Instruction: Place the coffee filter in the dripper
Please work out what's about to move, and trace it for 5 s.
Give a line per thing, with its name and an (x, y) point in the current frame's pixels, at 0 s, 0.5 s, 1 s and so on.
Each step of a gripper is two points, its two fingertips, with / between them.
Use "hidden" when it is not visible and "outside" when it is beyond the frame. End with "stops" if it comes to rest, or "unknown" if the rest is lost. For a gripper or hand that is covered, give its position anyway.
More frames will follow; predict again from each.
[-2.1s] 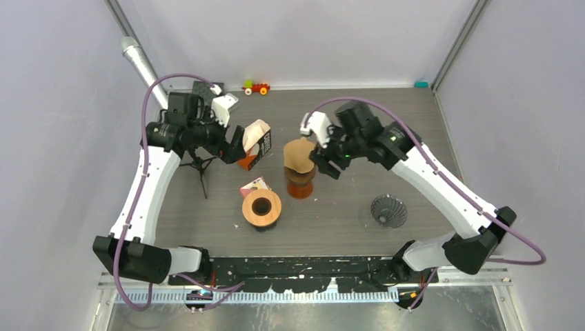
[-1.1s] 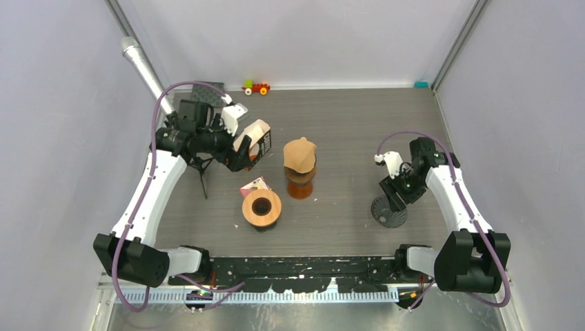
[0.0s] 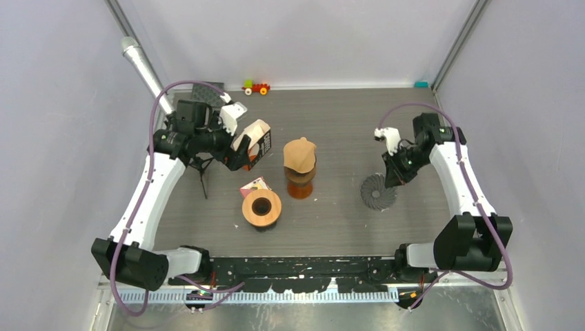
clear ribbed dripper: (378, 191) (322, 195) (280, 197) (257, 183) (260, 193) (261, 198) hidden hidden hidden (261, 200) (261, 200)
robot's left gripper: (232, 144)/(250, 161) (230, 130)/(250, 149) (191, 120)/(214, 129) (186, 129)/(206, 148) (220, 168)/(226, 197) (245, 183)/(242, 211) (250, 186)/(245, 214) (254, 193)/(247, 220) (255, 199)/(247, 224) (257, 205)/(249, 227) (258, 210)/(251, 229)
robot's right gripper: (386, 186)/(387, 185) (329, 183)/(329, 183) (285, 185)/(285, 185) (263, 173)/(263, 173) (266, 185)/(267, 185) (266, 188)/(266, 188) (261, 188)/(261, 188) (264, 190)/(265, 189) stops

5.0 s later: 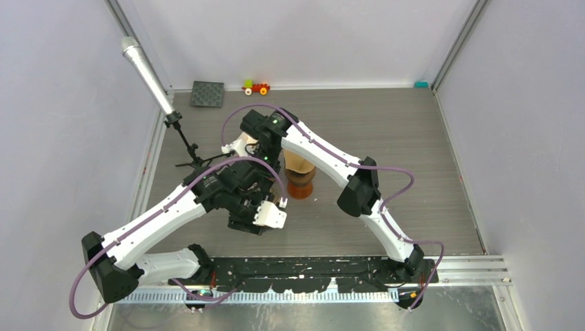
robot's left gripper: (258, 210)/(251, 229) (257, 213)/(253, 225) (257, 215)/(255, 221) (258, 216)/(256, 222) (258, 217)/(257, 222) (259, 217)/(258, 222) (260, 217)/(258, 223) (259, 215)/(258, 221) (260, 211)/(259, 216) (257, 212)/(255, 223) (255, 210)/(253, 223)

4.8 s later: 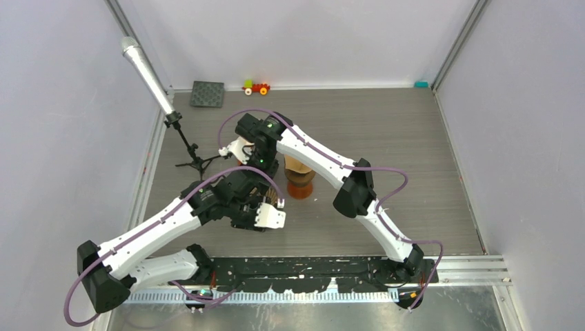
robot's left gripper: (256, 211)/(254, 224) (254, 208)/(252, 221) (254, 192)/(252, 214) (242, 156)/(251, 180) (247, 124)/(256, 133) (250, 127)/(256, 132) (249, 128)/(256, 133) (247, 134)/(255, 140) (250, 136)/(254, 139) (253, 134)/(254, 134) (252, 128)/(252, 128)
robot's right gripper: (263, 194)/(267, 185) (263, 192)/(268, 180) (260, 186)/(266, 170) (267, 148)/(279, 130) (307, 128)/(322, 112) (328, 128)/(343, 116) (332, 129)/(347, 117) (331, 131)/(345, 119) stops

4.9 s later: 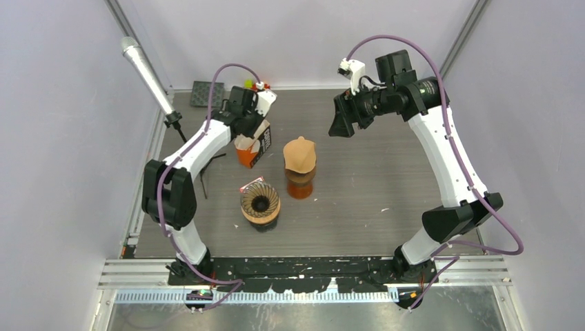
white paper coffee filter: (252, 138) (252, 138) (252, 138) (252, 138) (252, 138) (252, 138) (252, 138) (251, 135) (246, 112) (276, 129) (304, 159)
robot's left gripper: (253, 129)/(253, 129) (249, 124)/(249, 124) (252, 132)/(253, 134) (251, 133)/(254, 135) (250, 134)/(253, 138) (245, 137)/(249, 142) (246, 140)/(247, 140) (246, 131)/(246, 131) (241, 106)/(241, 107) (274, 120)/(274, 121) (297, 156)/(297, 156)
robot's right gripper: (330, 133)/(343, 122) (330, 133)/(343, 122) (330, 135)/(343, 123) (330, 135)/(343, 124) (330, 135)/(343, 124) (329, 136)/(342, 124) (329, 136)/(342, 125) (329, 136)/(342, 125) (327, 135)/(338, 124) (321, 133)/(328, 114) (324, 164)/(323, 141)

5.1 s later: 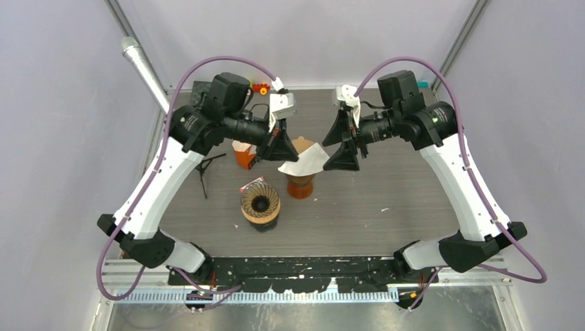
white paper coffee filter: (305, 161) (310, 165) (302, 148) (301, 144) stops
robot's left gripper: (299, 157)/(299, 158) (303, 162)/(303, 163) (270, 136)/(275, 151) (272, 138)/(277, 150) (271, 130)/(274, 141) (273, 130)/(276, 138) (276, 130)/(278, 137) (277, 131)/(278, 138) (278, 129)/(279, 136) (280, 133)/(281, 140) (284, 133)/(284, 139)
robot's right gripper: (323, 166)/(322, 144) (313, 157)/(313, 157) (308, 140)/(308, 140) (309, 134)/(309, 134) stops

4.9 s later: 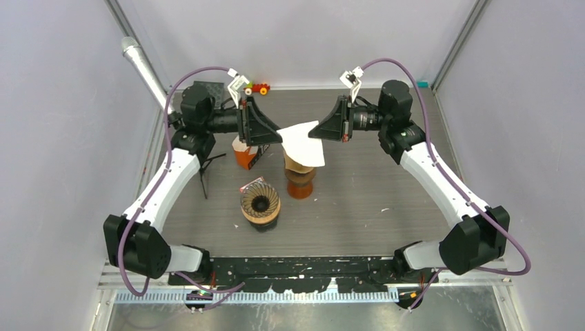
white paper coffee filter: (303, 143) (303, 142) (303, 142) (303, 142) (304, 142) (304, 143) (303, 142) (302, 141) (299, 138) (301, 130) (305, 120)
robot's left gripper: (283, 132)/(283, 138) (284, 135)/(285, 140) (283, 134)/(285, 140) (284, 136)/(285, 141) (288, 134)/(288, 138) (288, 134)/(288, 137) (288, 133)/(289, 134) (287, 136)/(287, 137) (286, 136)/(286, 136) (282, 128)/(282, 128) (293, 112)/(293, 112)
robot's right gripper: (309, 134)/(309, 134) (308, 132)/(308, 132) (308, 134)/(308, 134) (309, 133)/(309, 133) (309, 132)/(309, 132) (309, 133)/(309, 133) (309, 133)/(309, 133) (309, 133)/(309, 133) (308, 135)/(311, 132) (318, 129)/(329, 117) (307, 139)/(318, 120)

